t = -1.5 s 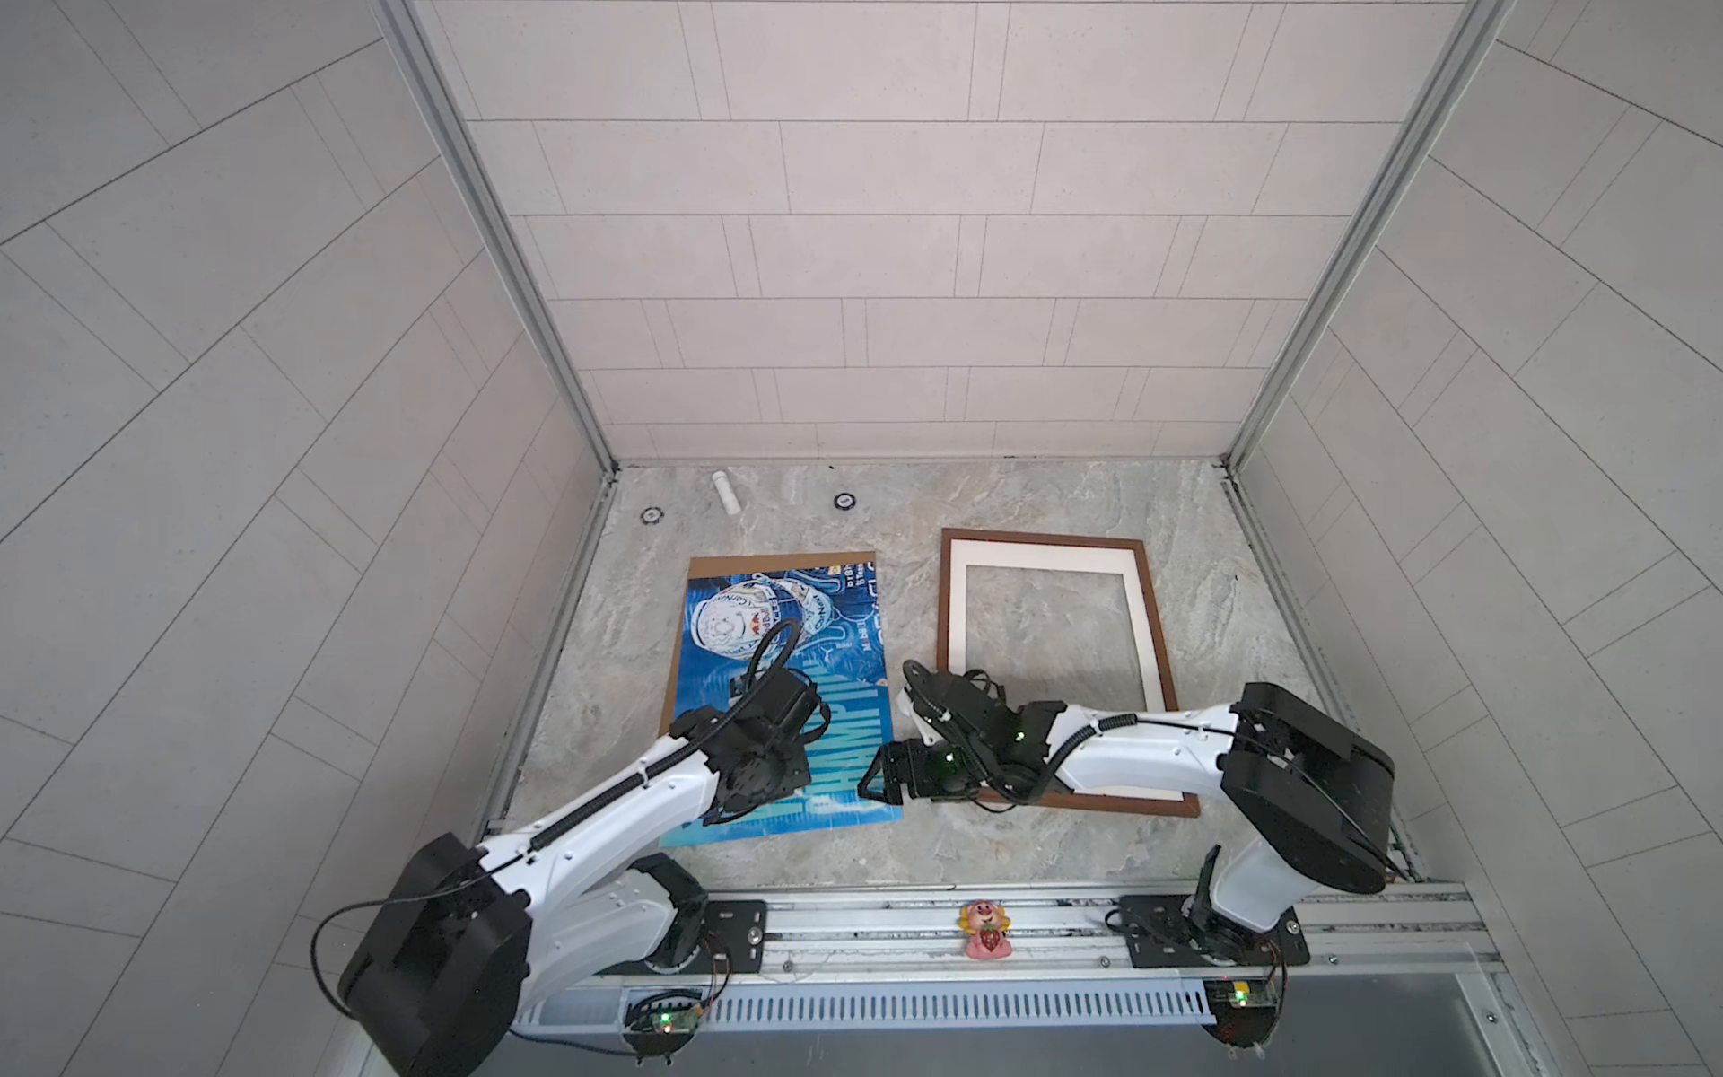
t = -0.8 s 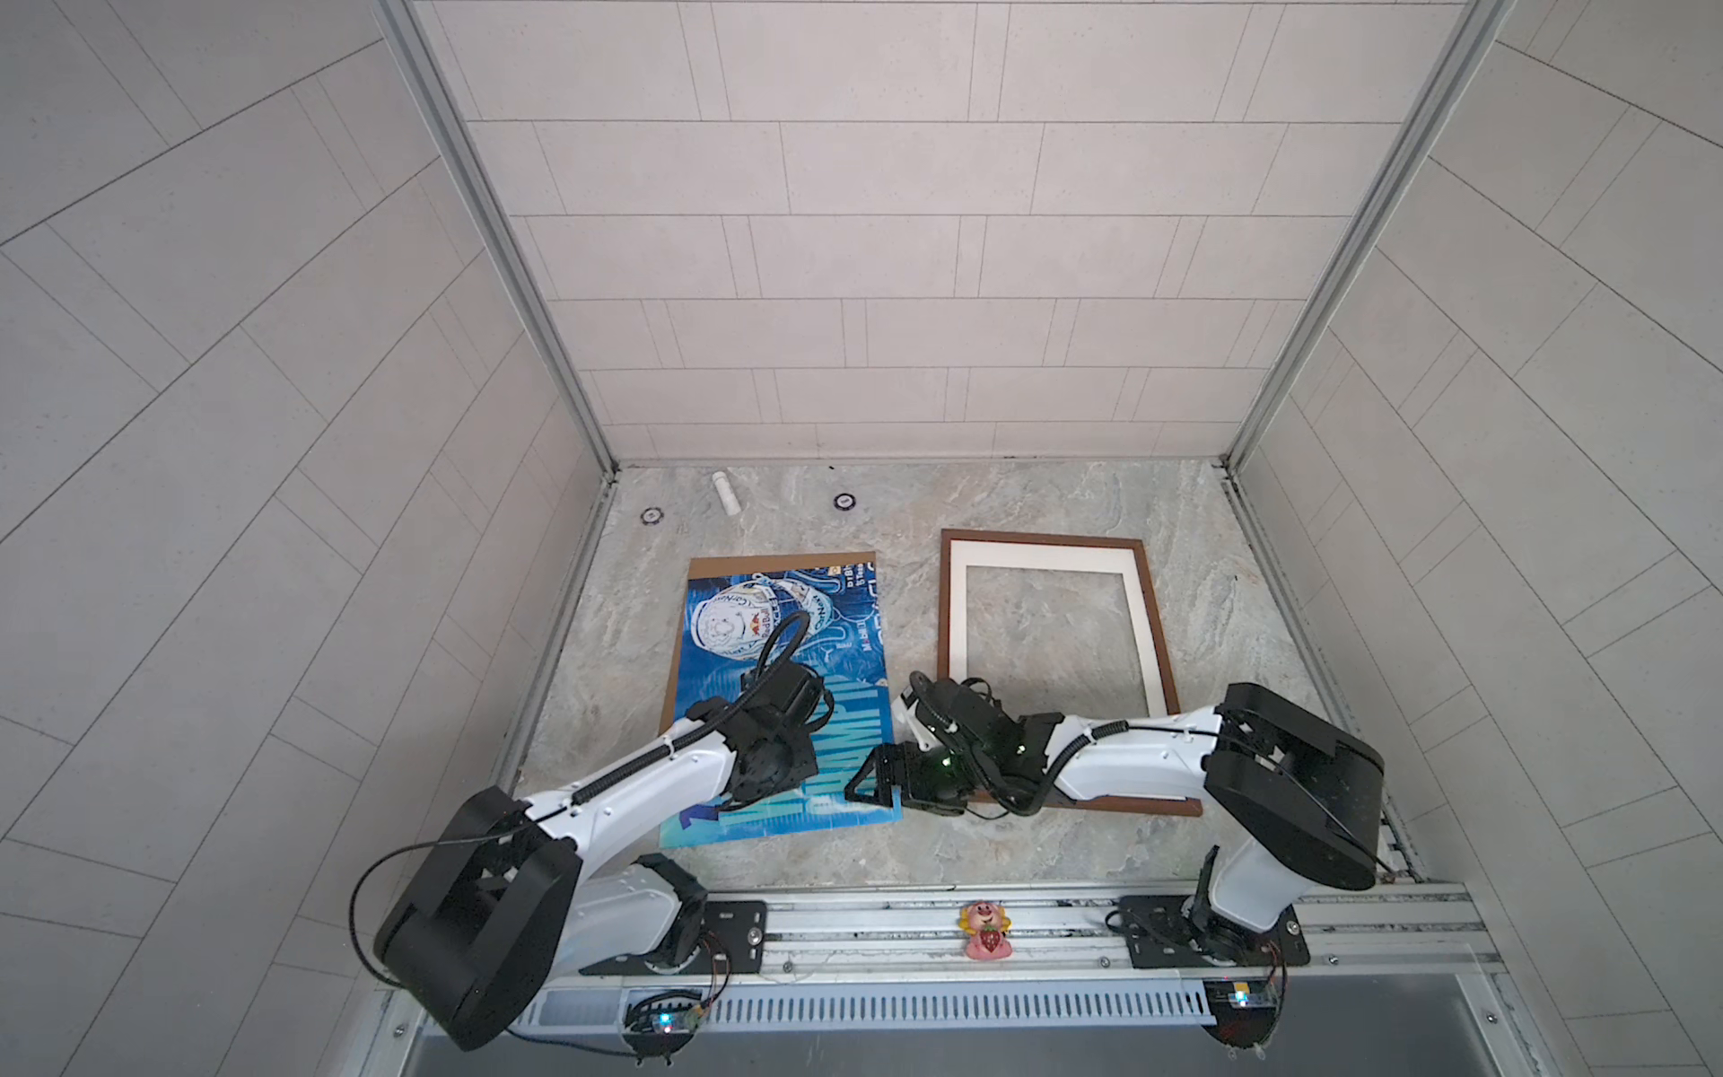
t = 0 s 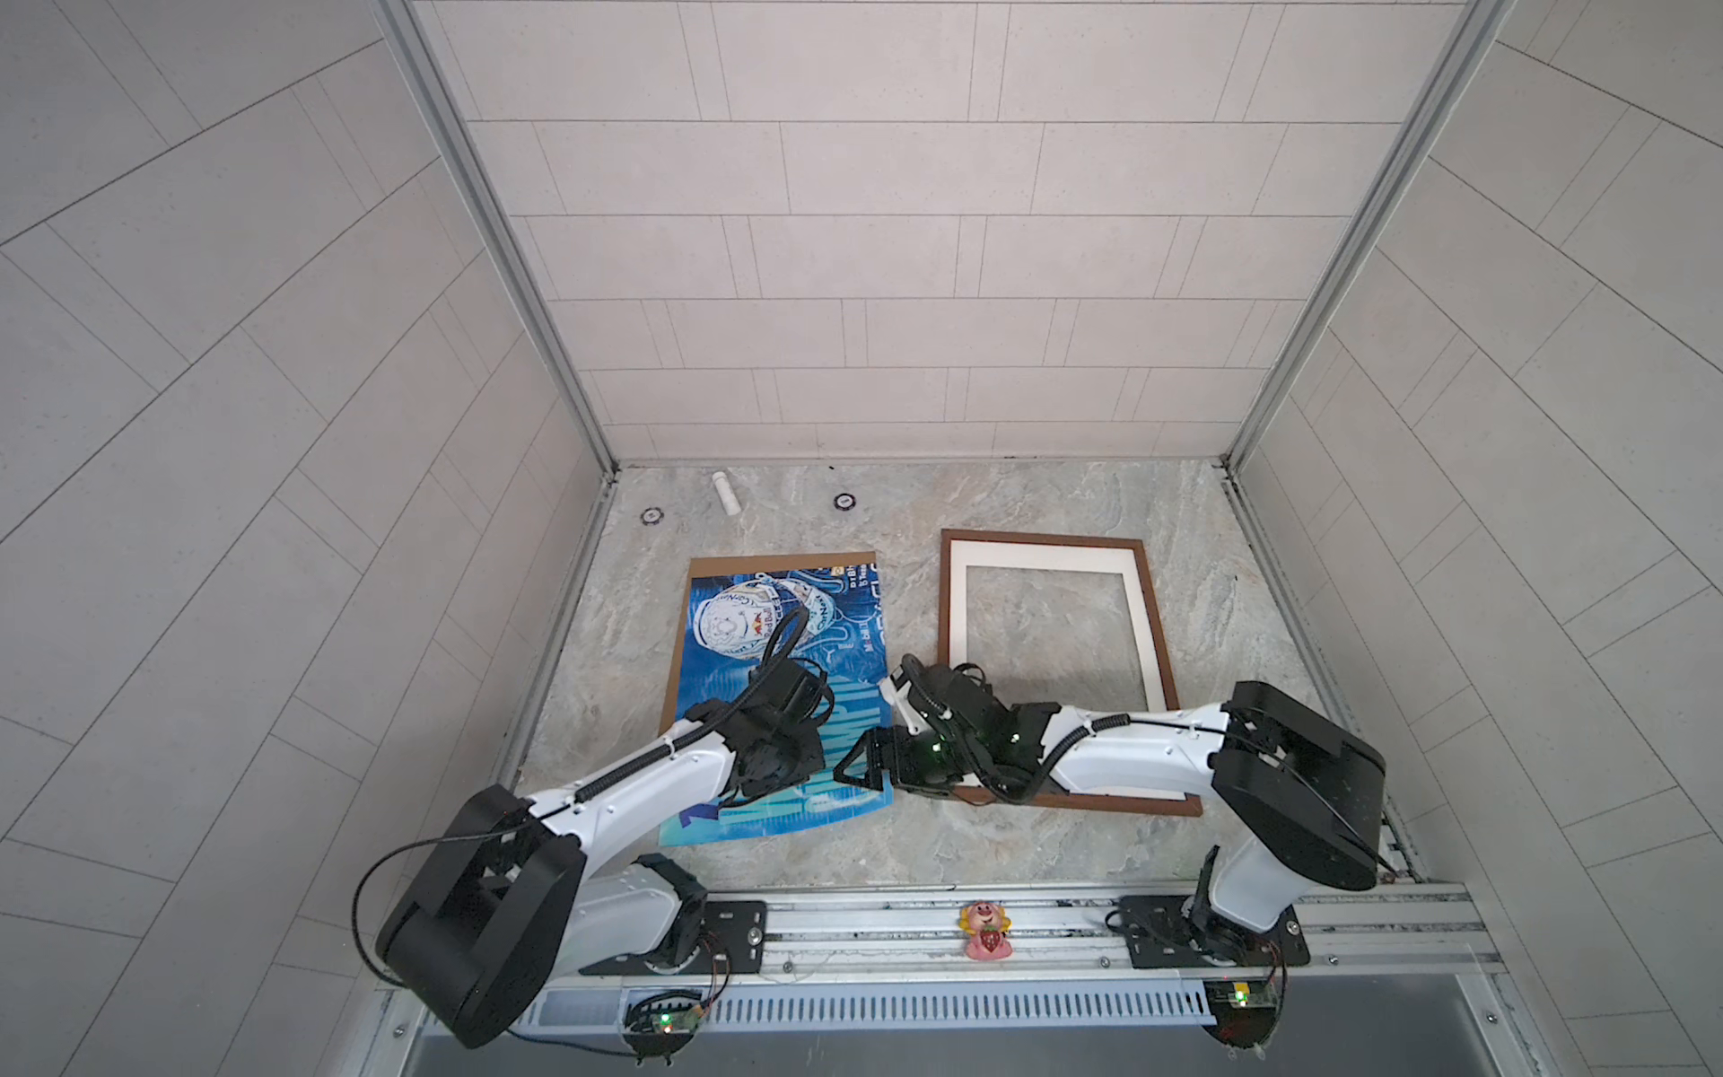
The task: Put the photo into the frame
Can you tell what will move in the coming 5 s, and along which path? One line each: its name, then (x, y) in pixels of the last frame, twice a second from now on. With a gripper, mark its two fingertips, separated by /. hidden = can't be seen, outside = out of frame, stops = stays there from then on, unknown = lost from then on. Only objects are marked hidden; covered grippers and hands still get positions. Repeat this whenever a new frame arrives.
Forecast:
blue photo print with white back: (781, 695) (780, 694) (779, 693) (778, 695) (778, 712) (766, 730) (757, 737) (757, 734) (860, 655) (1080, 490) (1131, 600)
left gripper: (818, 773)/(802, 762) (819, 773)/(805, 762) (820, 773)/(808, 762) (825, 750)/(815, 740) (847, 638)/(841, 632) (842, 634)/(836, 628) (829, 641)/(824, 635) (818, 629)/(812, 624) (895, 568)/(891, 562) (1080, 466)/(1080, 460) (1090, 522)/(1090, 517)
right gripper: (835, 778)/(837, 770) (840, 778)/(842, 770) (846, 778)/(847, 770) (854, 783)/(853, 773) (871, 809)/(866, 790) (860, 821)/(849, 796) (864, 819)/(845, 786) (926, 761)/(903, 727) (1052, 708)/(1025, 672) (1176, 668)/(1152, 635) (1233, 676)/(1214, 649)

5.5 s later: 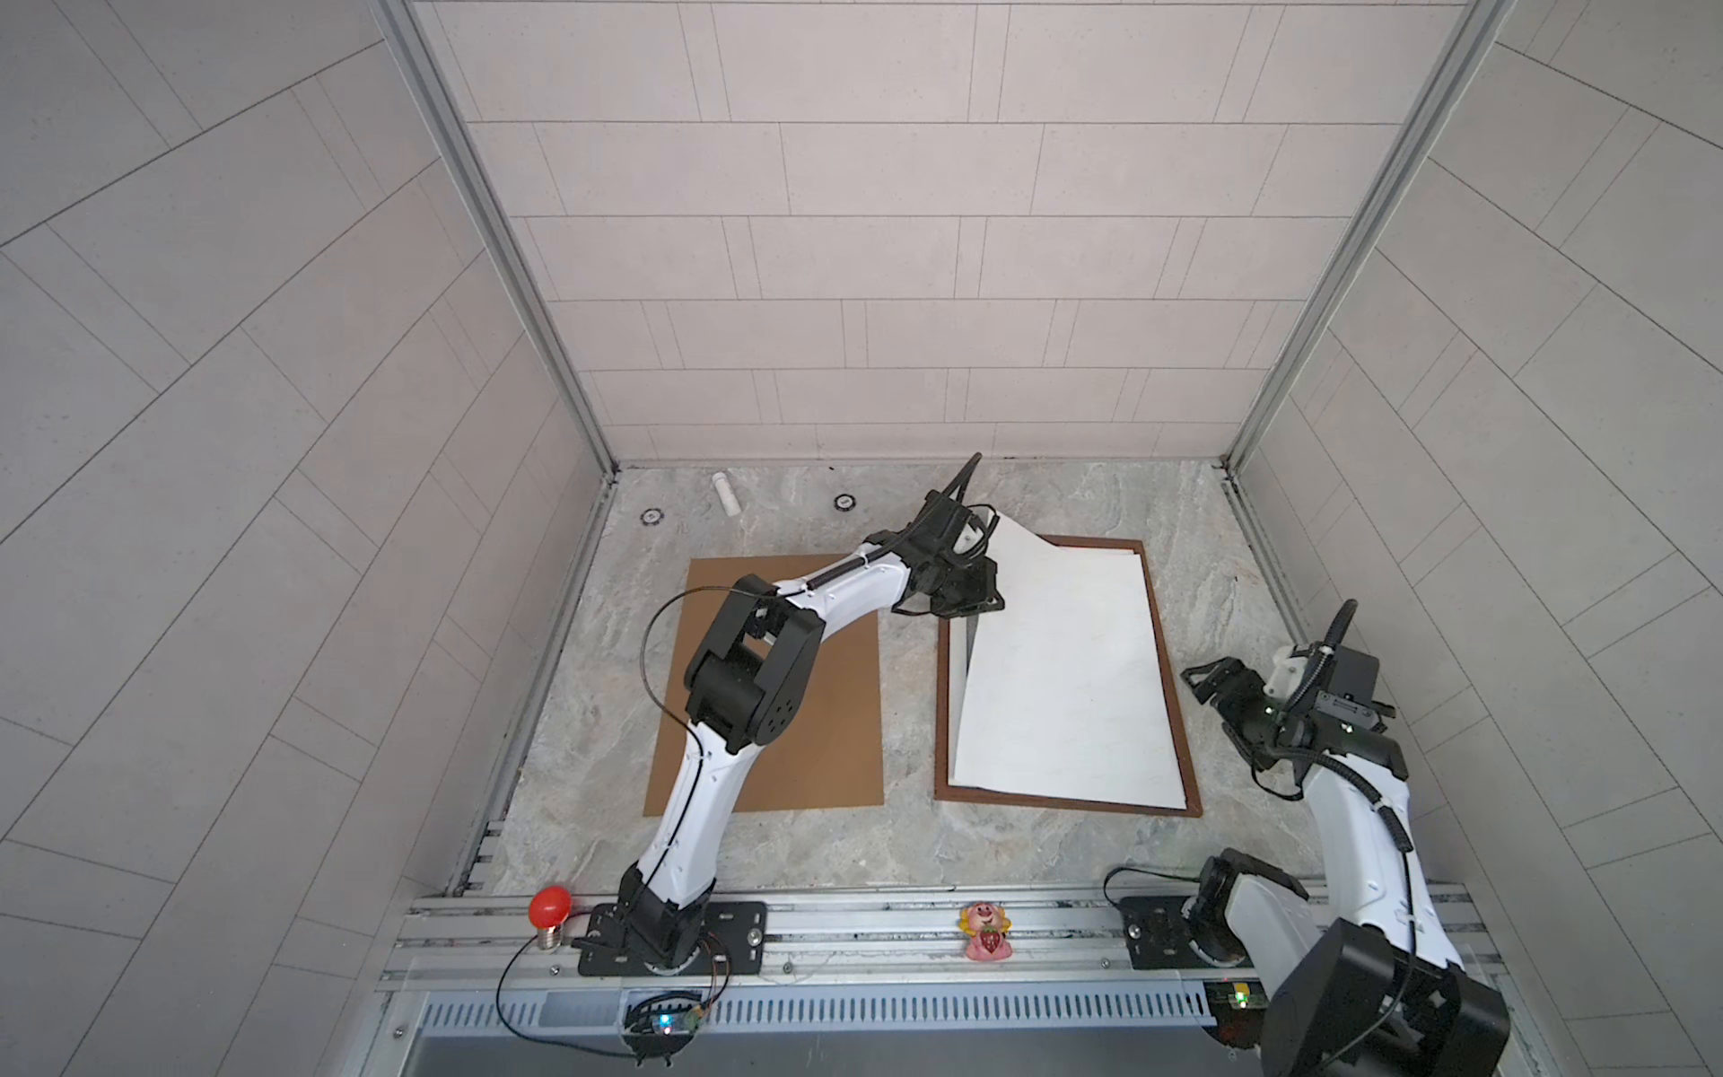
left gripper: (1004, 606)/(1002, 600) (991, 610)/(989, 605) (987, 609)/(984, 604) (985, 612)/(983, 606) (984, 612)/(981, 603) (974, 604)/(973, 589) (958, 613)/(958, 597) (945, 634)/(945, 618) (929, 660)/(929, 646) (923, 669)/(923, 655) (908, 674)/(908, 658)
right gripper: (1201, 697)/(1182, 673) (1177, 698)/(1158, 681) (1174, 695)/(1155, 681) (1173, 695)/(1154, 681) (1168, 694)/(1149, 681) (1165, 692)/(1146, 679) (1155, 687)/(1135, 671) (1141, 678)/(1120, 659) (1126, 667)/(1104, 648) stops

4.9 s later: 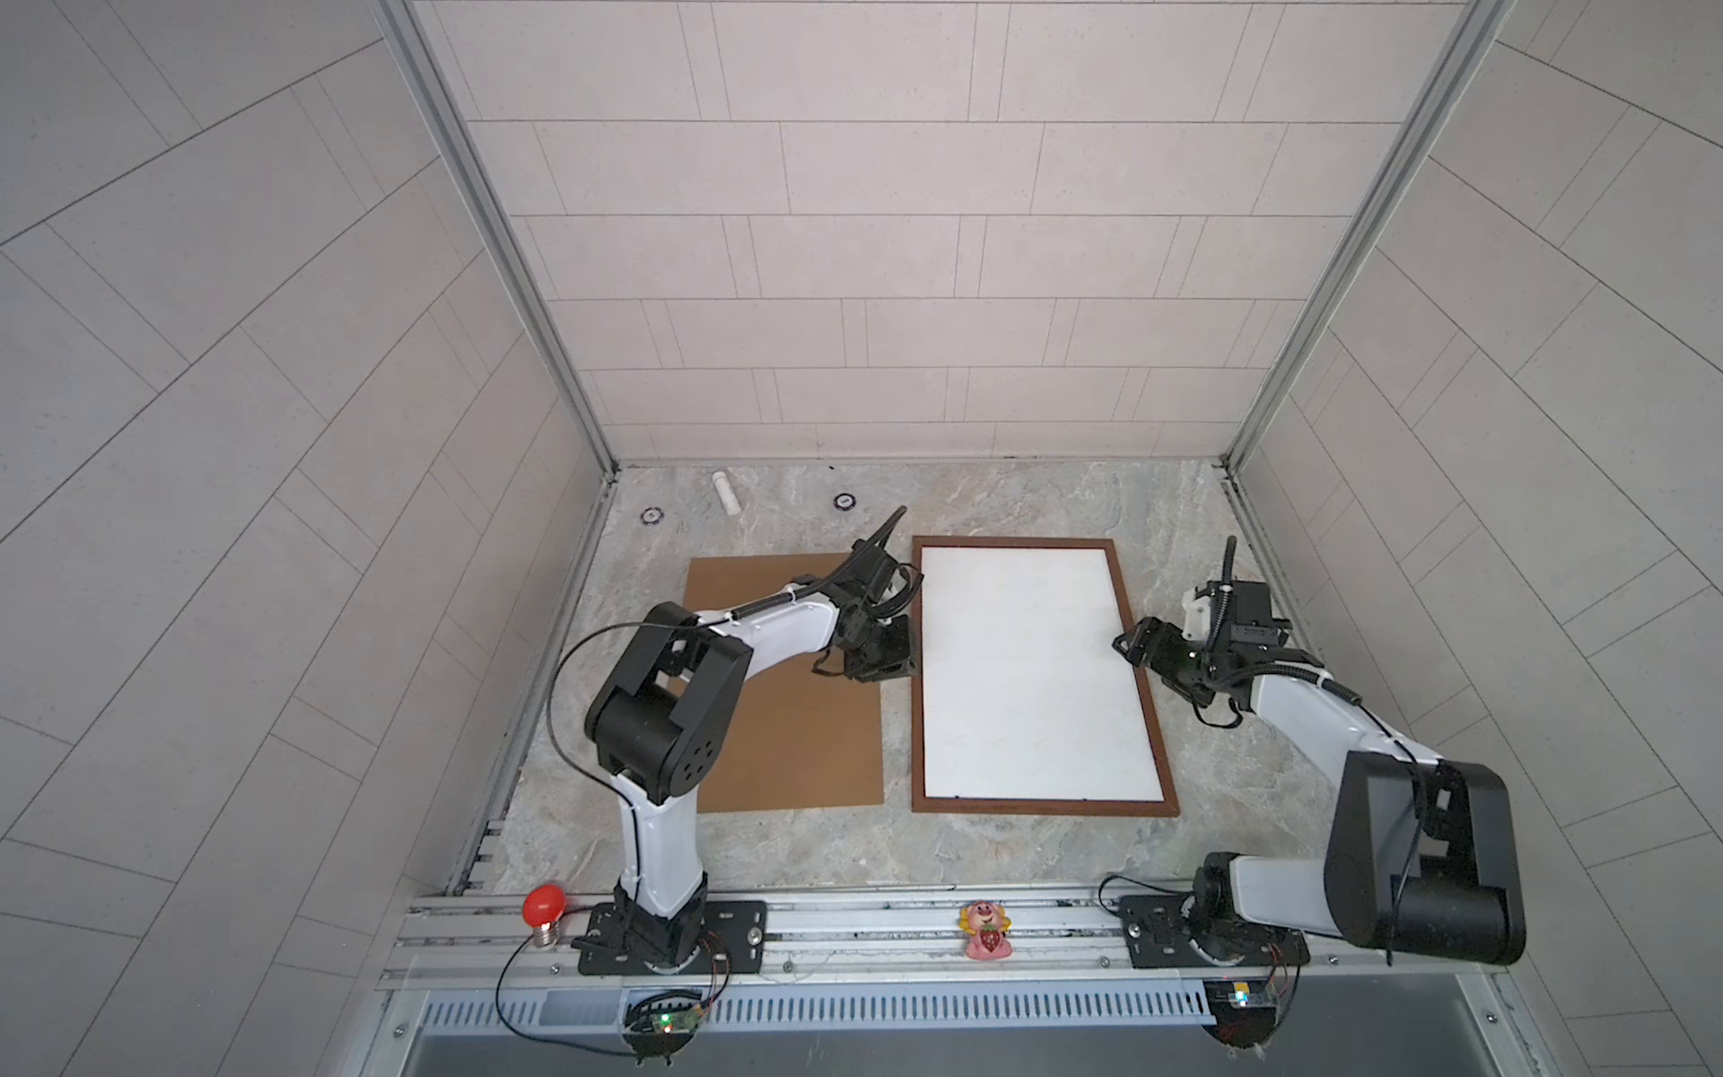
brown backing board: (773, 679) (773, 679) (773, 679) (773, 679) (773, 679) (773, 679) (773, 679) (767, 687) (779, 694) (804, 698) (821, 706)
left gripper: (910, 676)/(910, 660) (902, 665)/(902, 649) (824, 658)/(833, 637) (747, 650)/(764, 626) (688, 639)/(710, 614) (683, 633)/(705, 609) (684, 631)/(707, 604) (675, 641)/(697, 612) (681, 656)/(703, 622) (698, 672)/(721, 632) (712, 681)/(736, 638)
right gripper: (1133, 662)/(1112, 644) (1139, 665)/(1117, 641) (1024, 662)/(1006, 638) (909, 659)/(894, 634) (844, 666)/(831, 646) (841, 673)/(827, 654) (838, 667)/(824, 650) (834, 660)/(820, 649) (847, 655)/(833, 646) (873, 651)/(858, 641) (891, 658)/(875, 647)

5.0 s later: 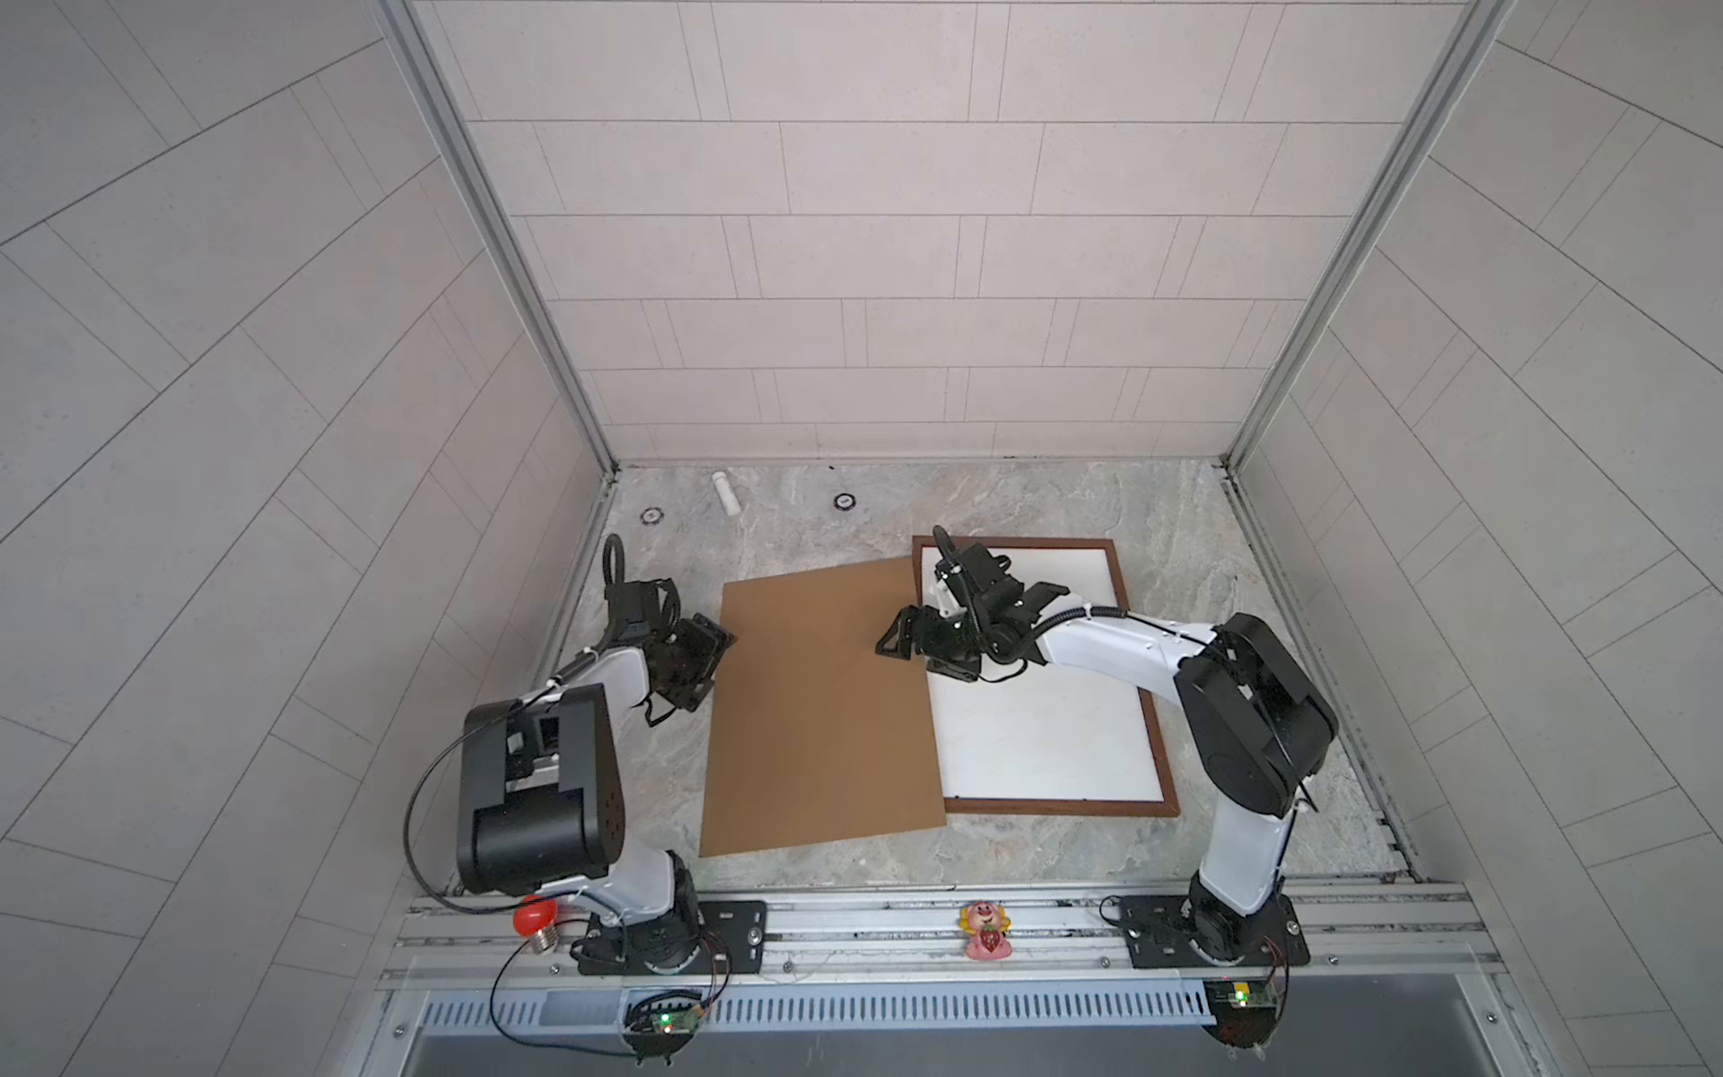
left gripper: (711, 681)/(735, 638) (724, 681)/(748, 636) (731, 683)/(755, 635) (708, 646)/(733, 608) (692, 668)/(726, 627) (695, 689)/(733, 646) (699, 696)/(739, 653) (707, 696)/(744, 653) (714, 693)/(749, 652) stops
right gripper: (891, 657)/(875, 646) (893, 674)/(875, 665) (890, 665)/(869, 655) (896, 672)/(877, 661) (903, 682)/(882, 673) (903, 684)/(883, 676) (902, 686)/(881, 676) (904, 693)/(882, 684) (903, 699)/(881, 689) (902, 684)/(880, 675) (884, 665)/(863, 655)

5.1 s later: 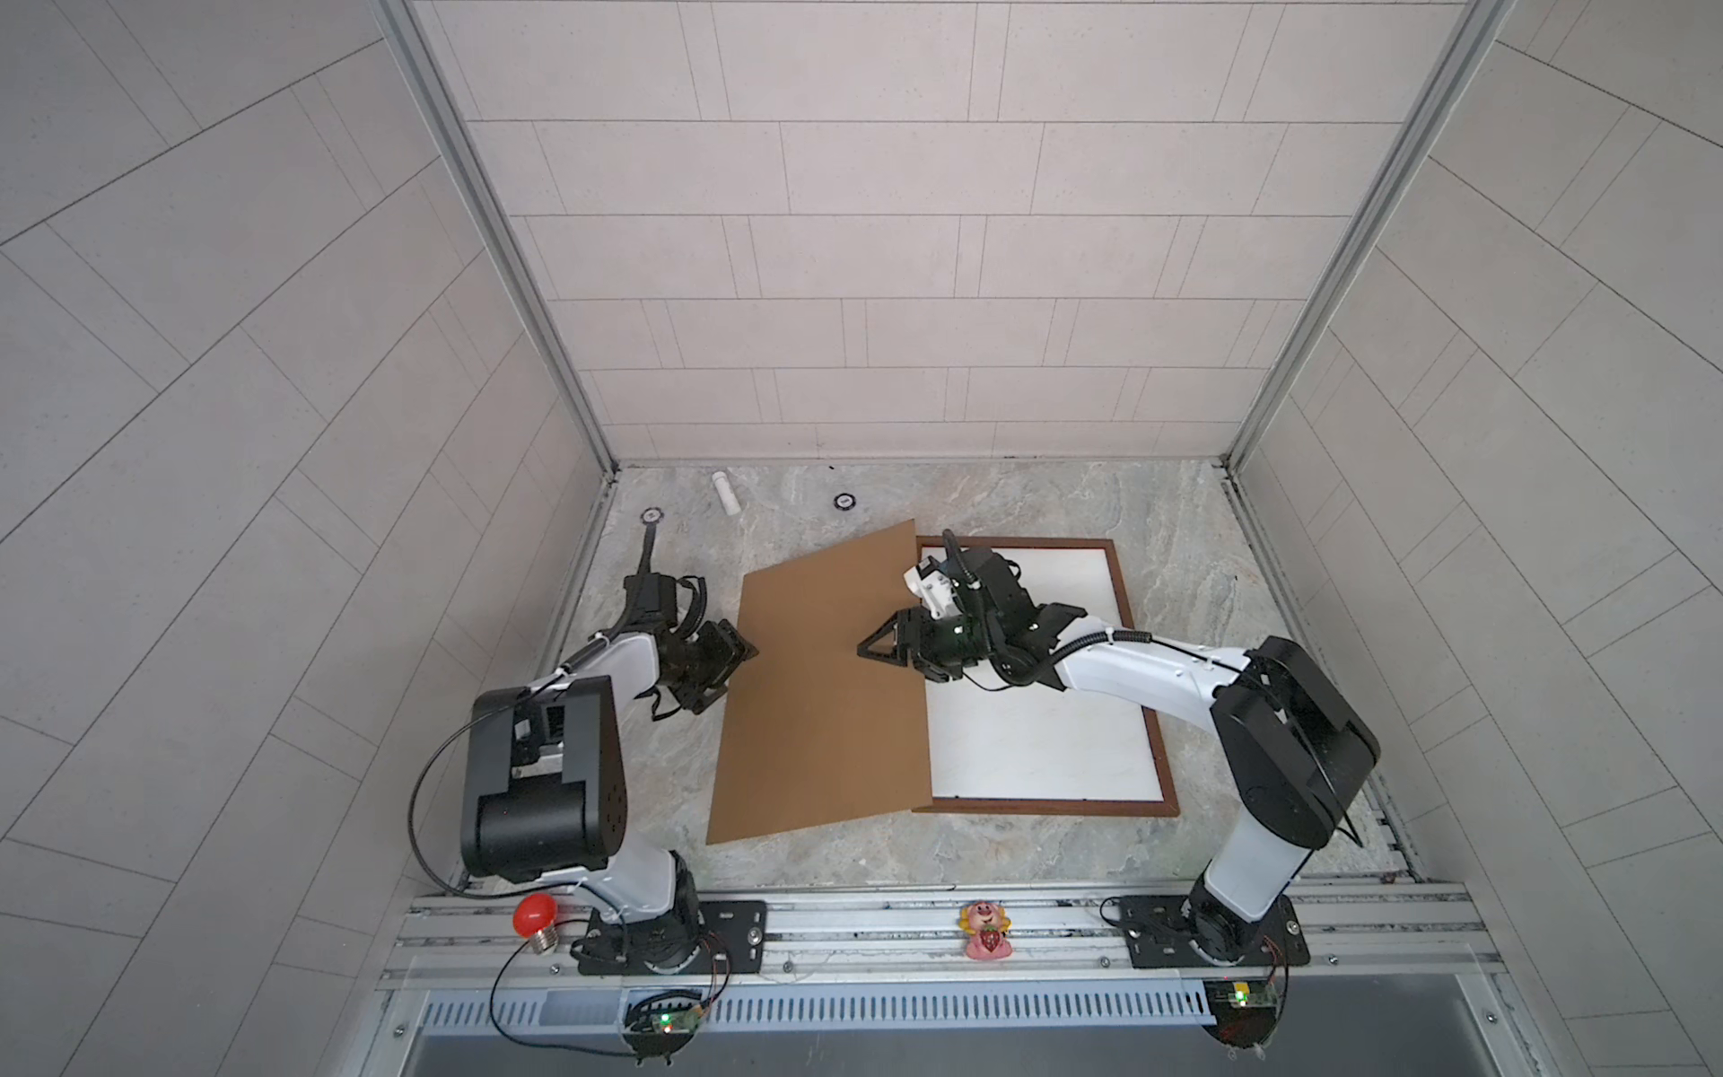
brown backing board: (824, 687) (824, 684) (858, 647) (892, 610) (894, 600) (891, 609) (905, 600) (941, 621) (978, 641) (1008, 657) (1015, 657)
left gripper: (724, 689)/(757, 652) (732, 692)/(762, 657) (765, 653)/(783, 631) (798, 614)/(804, 606) (810, 606)/(813, 600) (808, 598)/(810, 592) (818, 590)/(821, 584) (864, 607)/(865, 601) (909, 624)/(910, 617) (946, 639)/(946, 630) (953, 641)/(953, 633)
right gripper: (878, 660)/(856, 649) (880, 662)/(870, 654) (921, 629)/(914, 621) (961, 596)/(958, 588) (966, 584)/(964, 579) (964, 595)/(961, 590) (980, 595)/(977, 590) (1047, 625)/(1037, 611) (1115, 655)/(1097, 632) (1168, 681)/(1144, 652) (1166, 692)/(1144, 665)

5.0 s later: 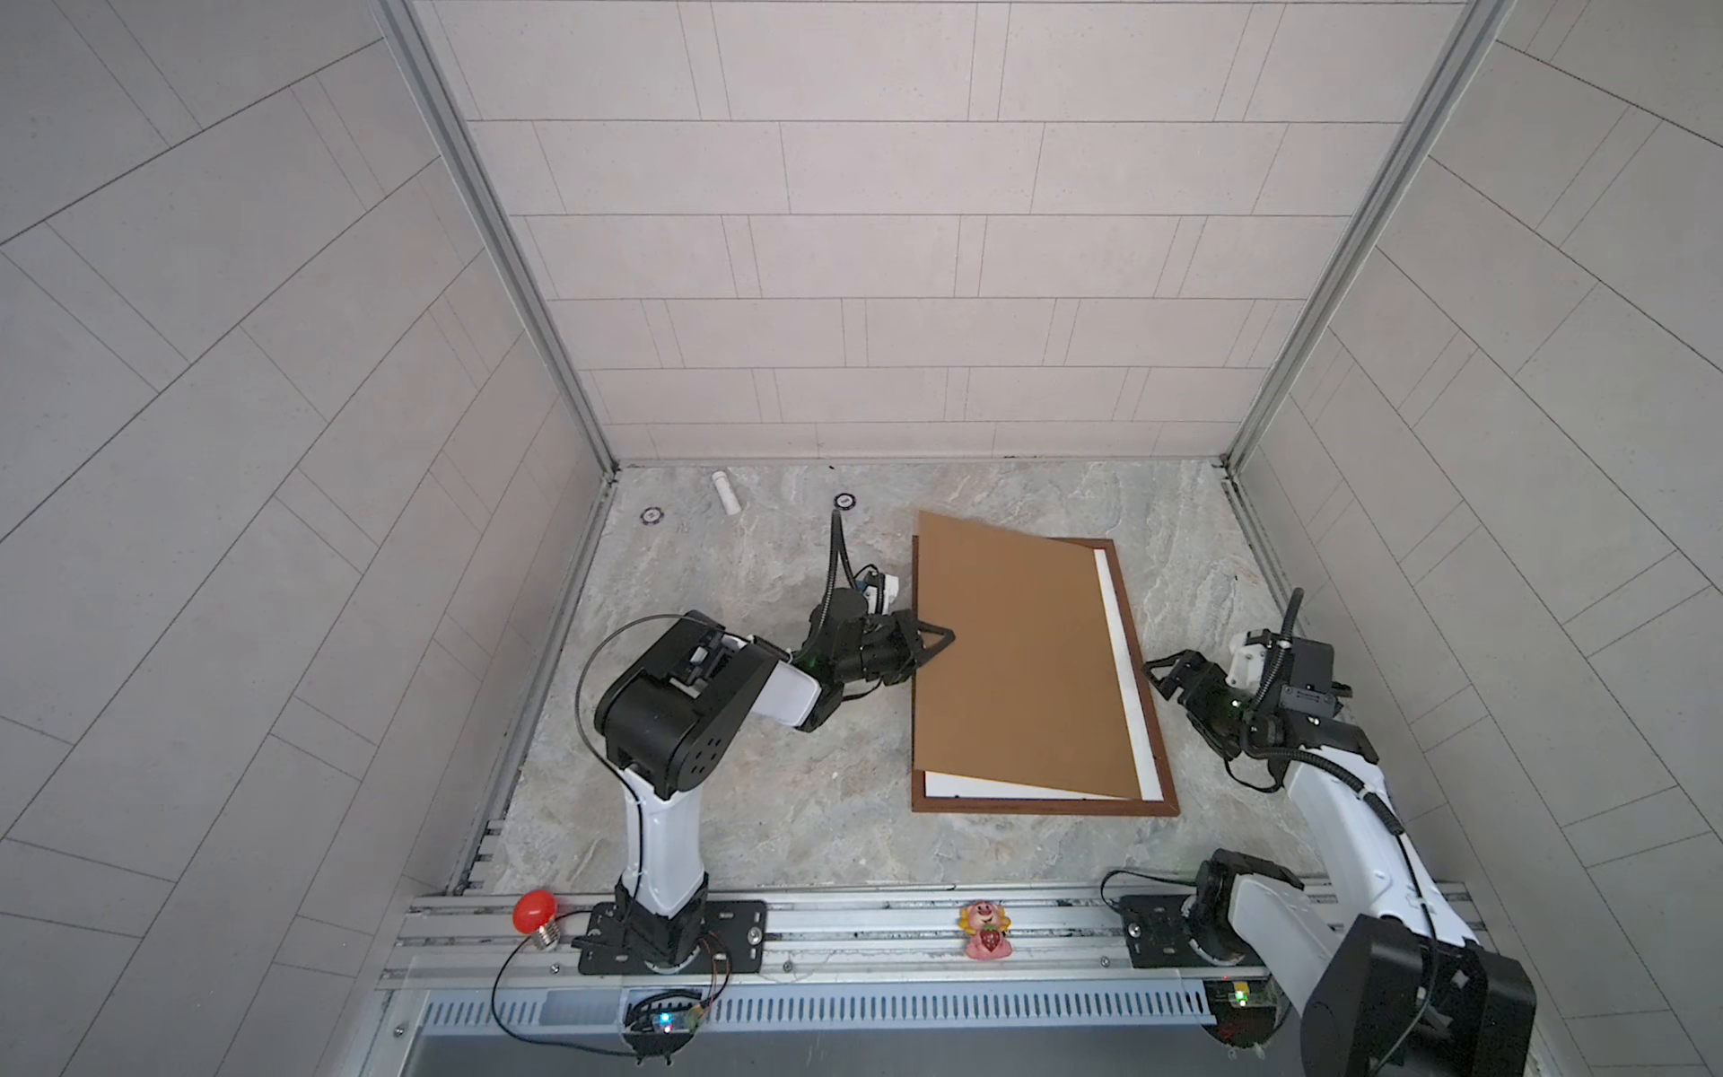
left gripper: (953, 641)/(953, 633) (969, 641)/(972, 633) (977, 638)/(977, 630) (975, 647)/(976, 638) (973, 656)/(975, 646) (976, 666)/(979, 651) (949, 681)/(954, 656) (923, 687)/(929, 660) (923, 718)/(924, 698) (930, 728)/(930, 712) (934, 738)/(934, 722)
right gripper: (1166, 692)/(1144, 665) (1152, 708)/(1131, 692) (1147, 697)/(1123, 679) (1146, 697)/(1122, 679) (1145, 697)/(1120, 679) (1144, 699)/(1120, 681) (1144, 709)/(1118, 686) (1098, 746)/(1063, 719) (1072, 793)/(1034, 766) stops

